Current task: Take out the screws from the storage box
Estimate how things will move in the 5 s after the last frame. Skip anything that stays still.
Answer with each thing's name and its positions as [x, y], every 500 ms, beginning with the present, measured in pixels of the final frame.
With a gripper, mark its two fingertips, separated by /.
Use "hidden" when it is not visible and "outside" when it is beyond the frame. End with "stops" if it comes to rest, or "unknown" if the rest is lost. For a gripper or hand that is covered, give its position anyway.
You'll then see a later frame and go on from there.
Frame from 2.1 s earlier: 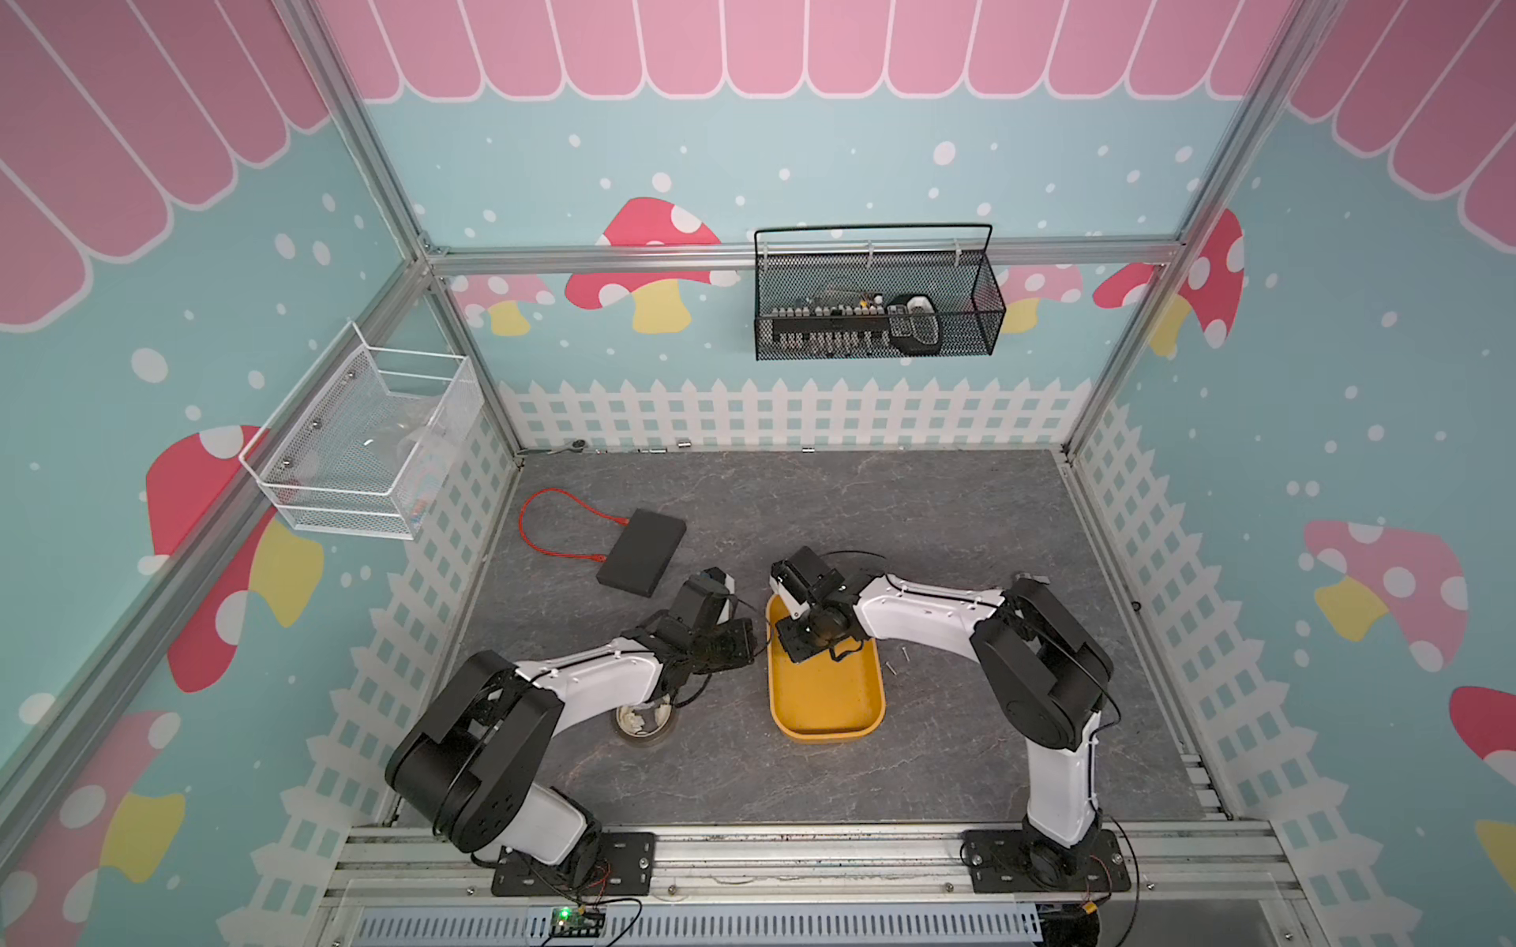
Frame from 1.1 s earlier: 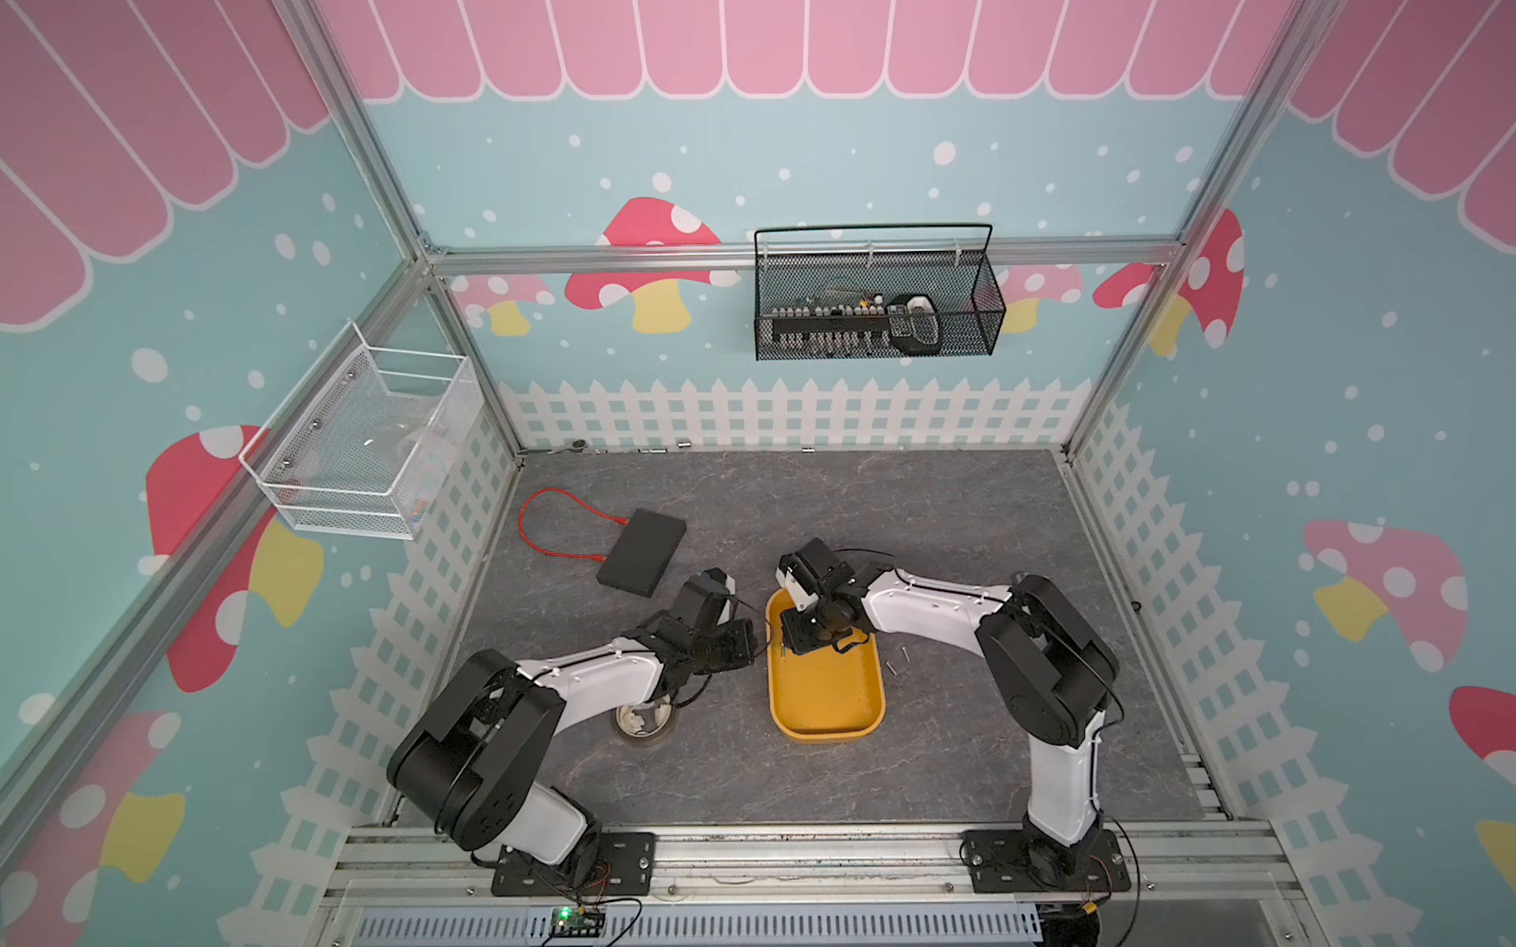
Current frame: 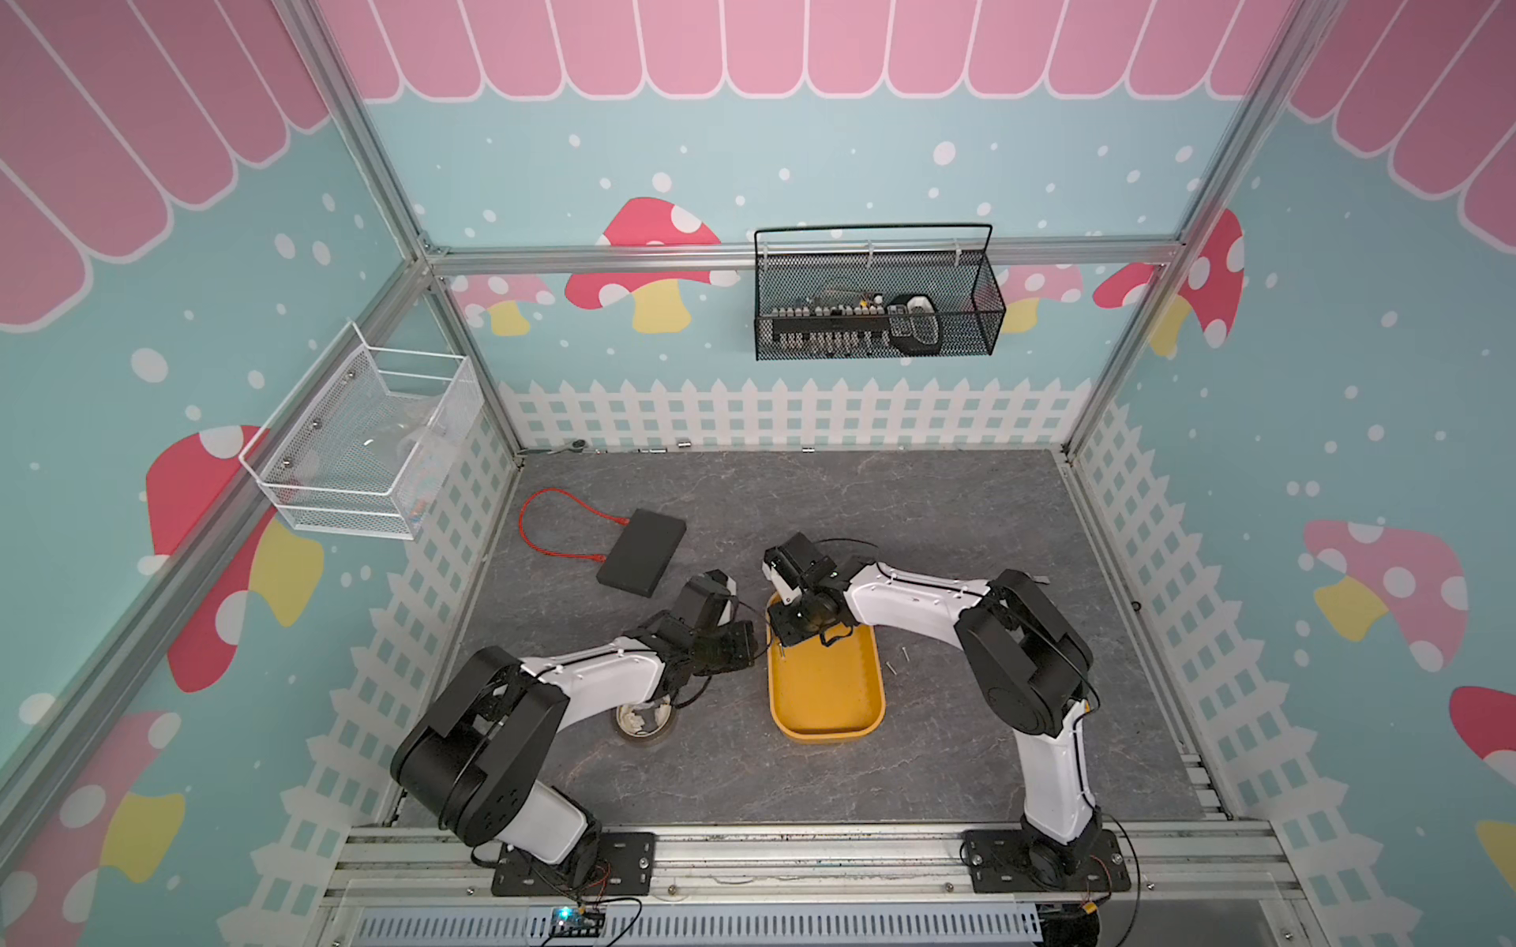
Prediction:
robot's left gripper: [755, 647]/[756, 647] [755, 647]/[756, 647] [755, 648]/[755, 648] [762, 623]/[763, 623] [800, 608]/[806, 608] [803, 620]/[811, 620] [802, 621]/[812, 621] [810, 604]/[829, 607] [743, 590]/[748, 589] [746, 650]/[746, 650] [755, 656]/[756, 656]
robot's right gripper: [780, 632]/[792, 627] [782, 634]/[793, 628] [787, 630]/[790, 629] [797, 621]/[800, 620] [899, 594]/[902, 593] [906, 655]/[908, 654] [902, 656]/[912, 654] [890, 605]/[901, 603] [801, 642]/[815, 638] [784, 653]/[800, 648] [777, 656]/[792, 650]

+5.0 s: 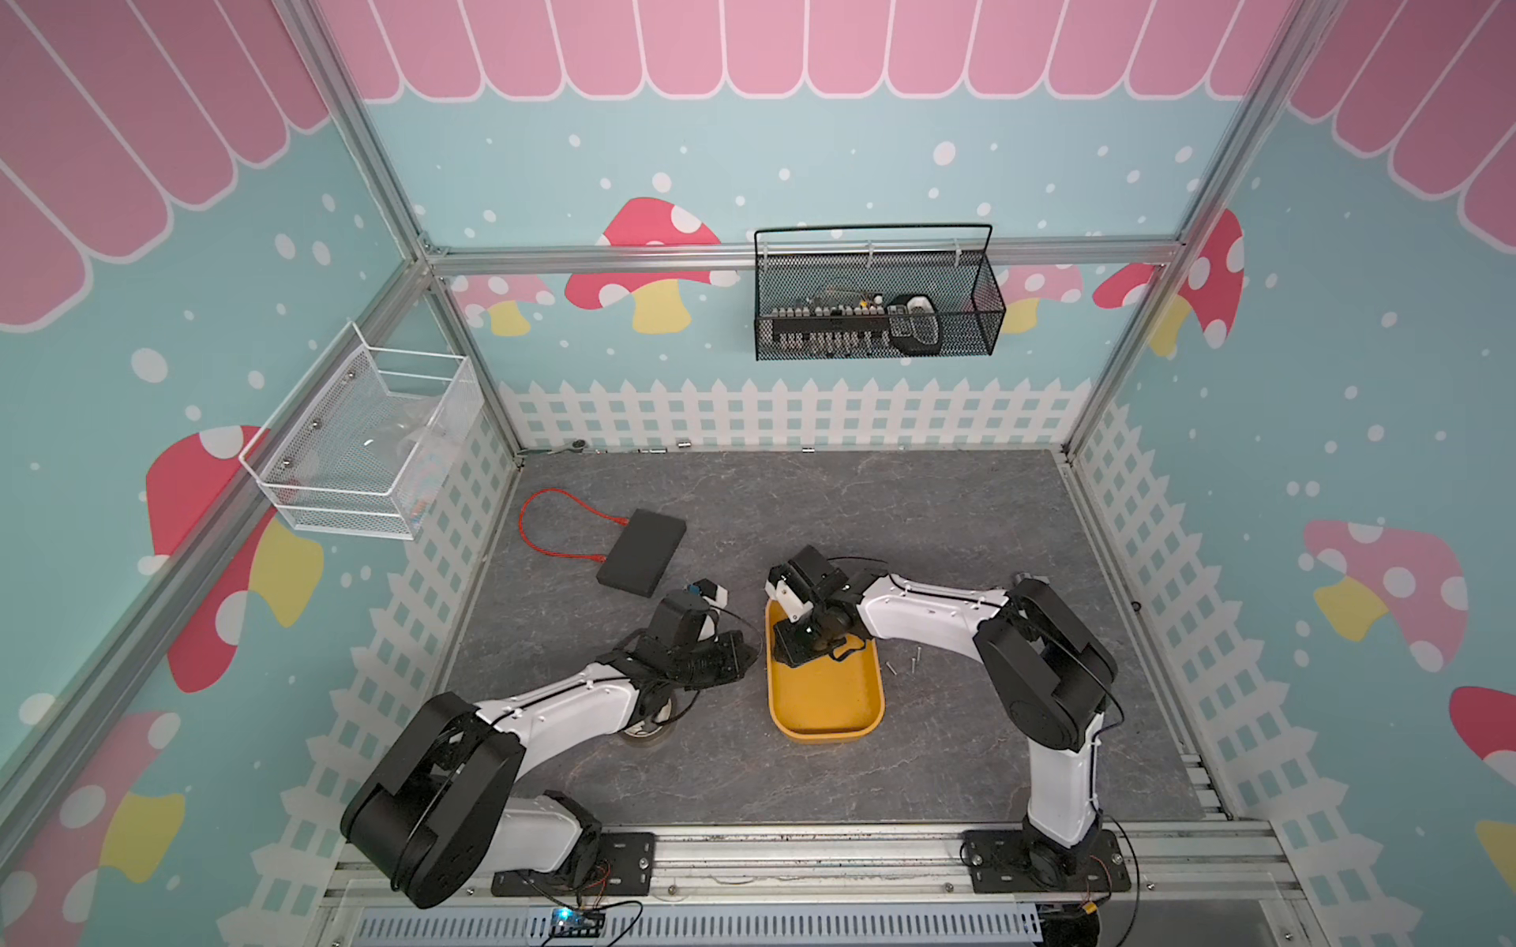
robot's left gripper: [755, 656]/[756, 656] [756, 656]/[757, 656] [755, 659]/[756, 659] [756, 655]/[757, 655] [759, 618]/[760, 618] [761, 619]/[762, 619] [759, 621]/[763, 621] [756, 619]/[760, 619] [725, 626]/[731, 624] stops
robot's right gripper: [777, 656]/[792, 650] [782, 652]/[792, 647] [785, 649]/[793, 644] [799, 641]/[801, 640] [882, 580]/[883, 580] [900, 648]/[902, 648] [892, 646]/[907, 643] [848, 594]/[865, 573] [818, 620]/[820, 590] [802, 628]/[802, 600] [788, 620]/[787, 594]

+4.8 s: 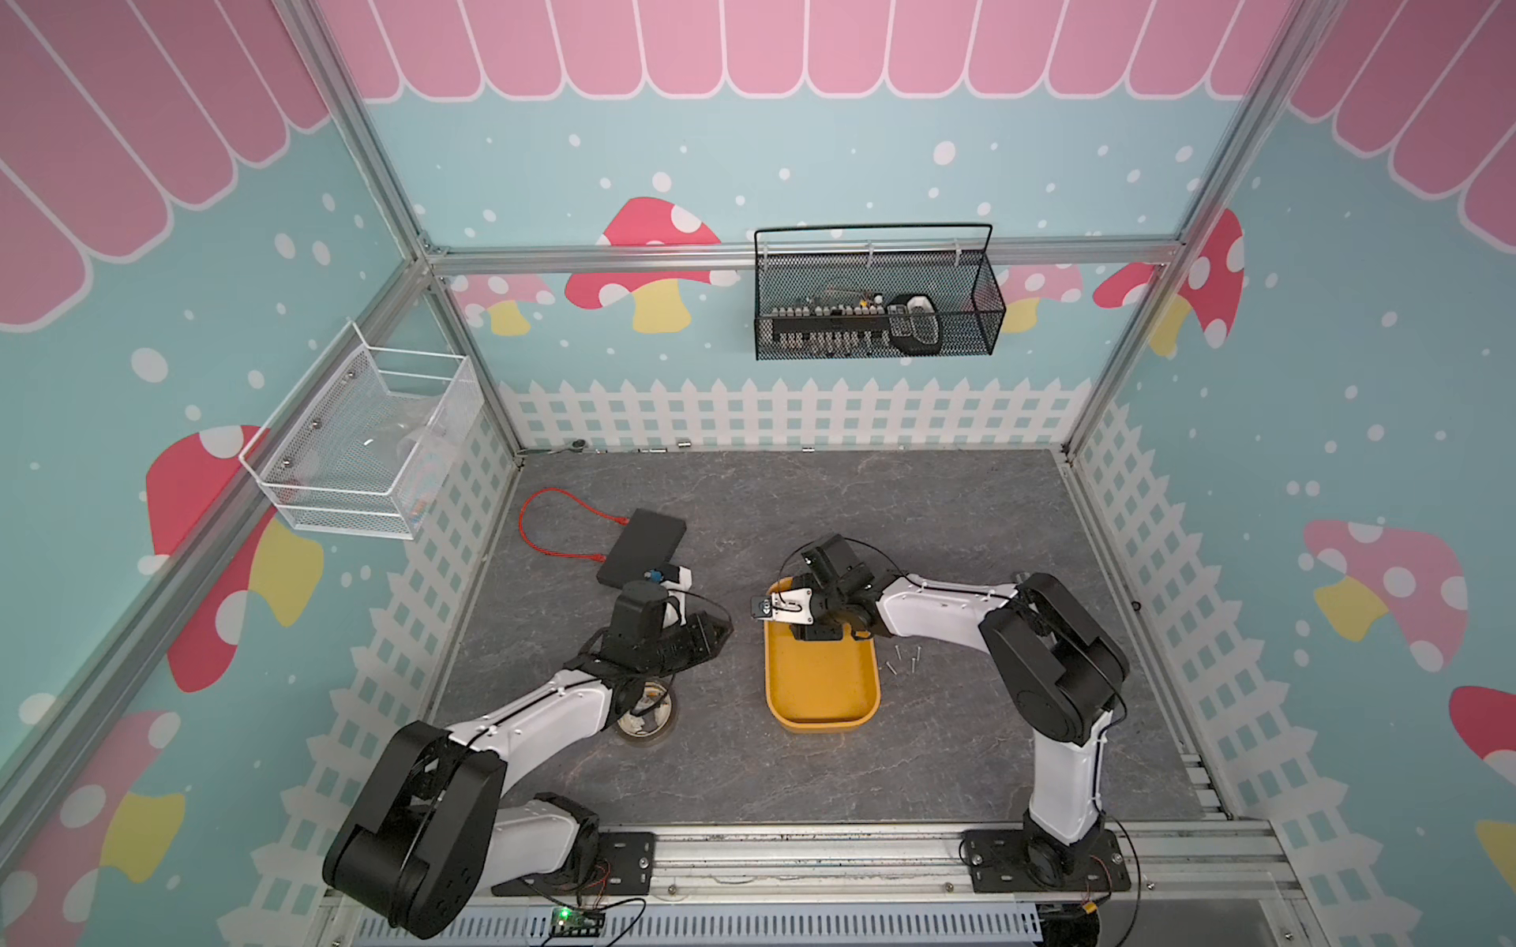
robot's left gripper: [726, 630]/[732, 628] [724, 632]/[730, 630] [725, 633]/[731, 631] [725, 633]/[731, 631] [725, 634]/[731, 632] [722, 631]/[728, 629] [720, 630]/[726, 627] [720, 630]/[726, 627] [750, 597]/[760, 595] [810, 628]/[821, 627] [821, 614]/[838, 611]
robot's right gripper: [794, 626]/[793, 596] [788, 618]/[787, 595] [794, 616]/[794, 595] [796, 617]/[796, 601] [797, 611]/[797, 603] [796, 612]/[797, 604] [794, 608]/[794, 606] [809, 585]/[810, 583] [816, 605]/[821, 597] [858, 559]/[870, 549] [870, 561]/[881, 553]

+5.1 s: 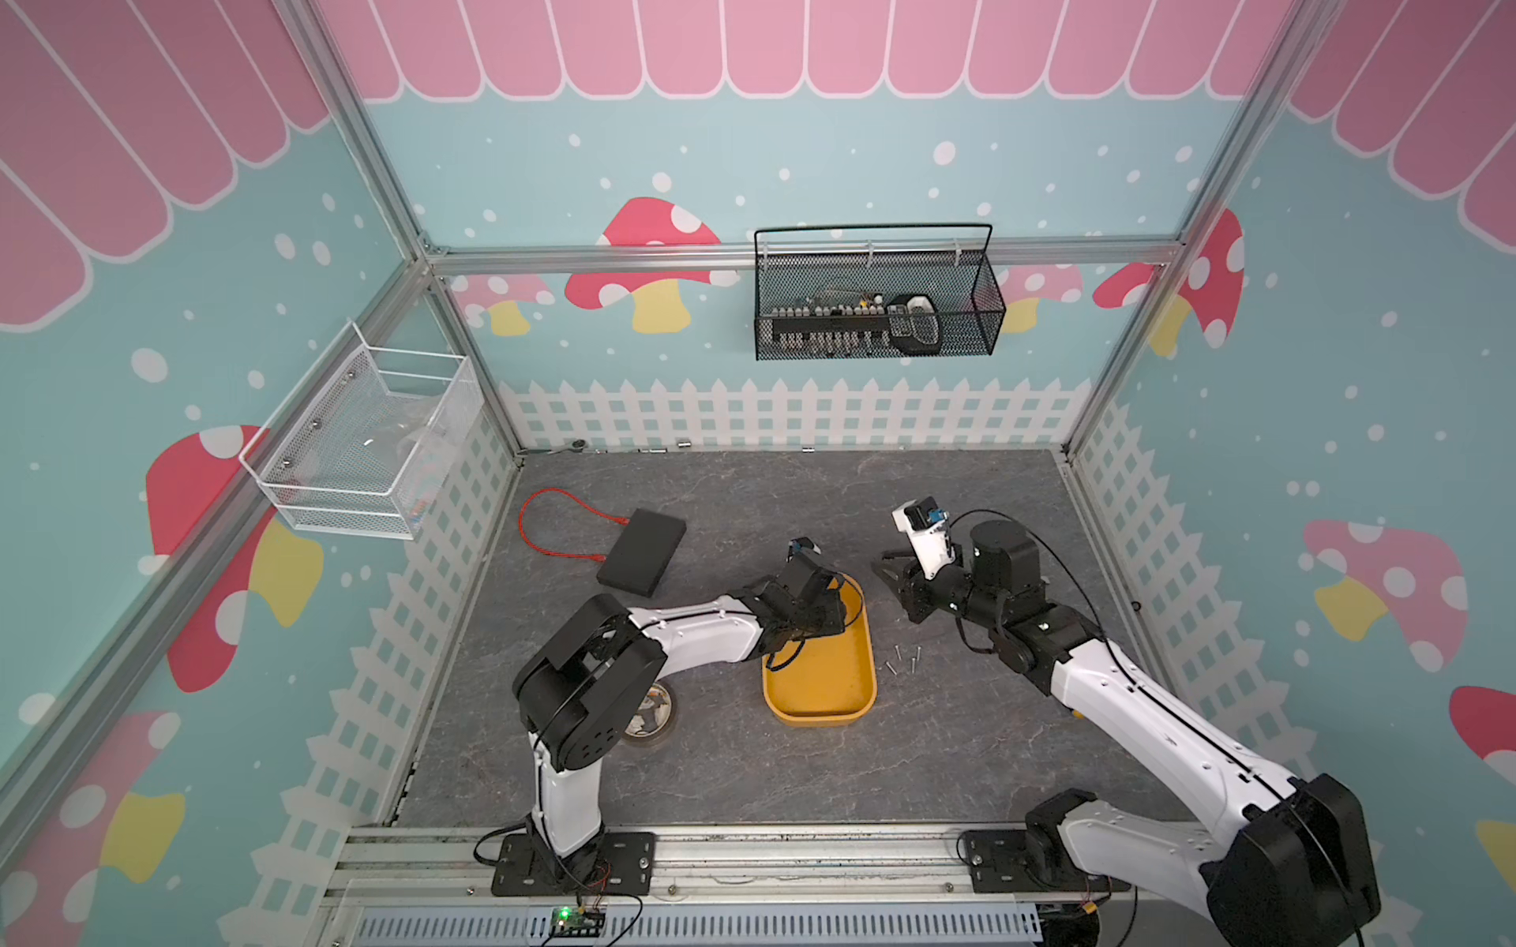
robot's left gripper: [826, 613]/[844, 610] [823, 608]/[846, 606] [821, 605]/[844, 605] [826, 602]/[843, 603] [827, 602]/[842, 603] [828, 602]/[841, 603] [829, 599]/[840, 599] [825, 610]/[841, 611] [822, 614]/[834, 615] [828, 616]/[829, 616] [827, 575]/[828, 575]

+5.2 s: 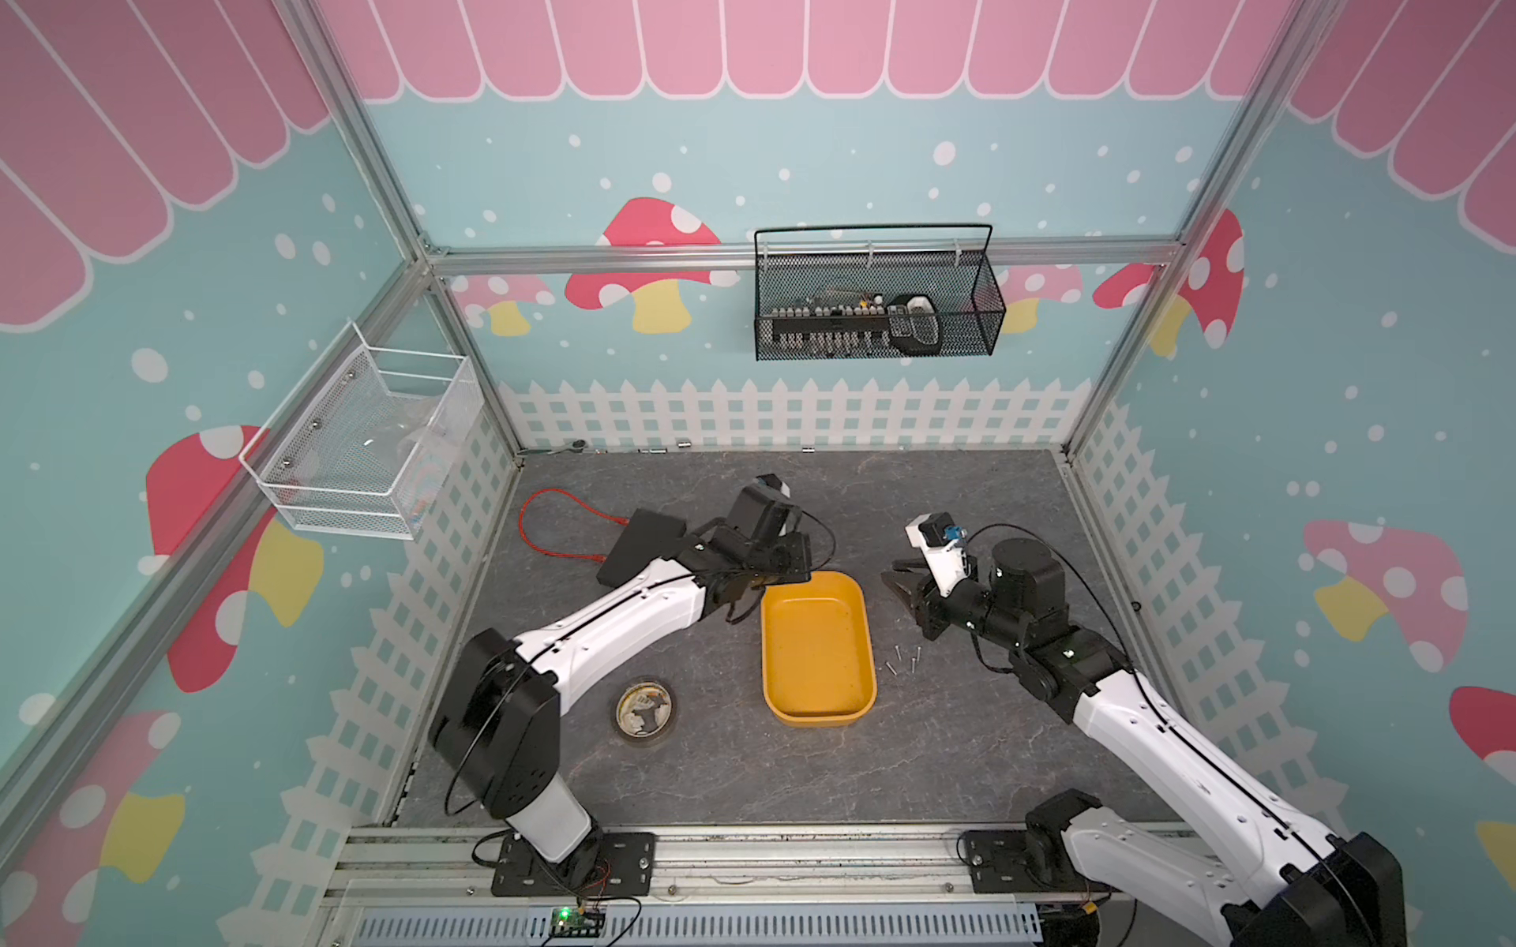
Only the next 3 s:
robot's left gripper: [802, 556]/[803, 556] [719, 634]/[720, 634] [712, 627]/[726, 625] [611, 568]/[646, 562] [606, 563]/[643, 563] [592, 563]/[650, 562] [591, 563]/[649, 561]
robot's right gripper: [883, 575]/[894, 565] [887, 587]/[898, 578] [891, 591]/[911, 576] [973, 556]/[1033, 548] [975, 583]/[1032, 574] [975, 576]/[1034, 568] [971, 570]/[1030, 561]

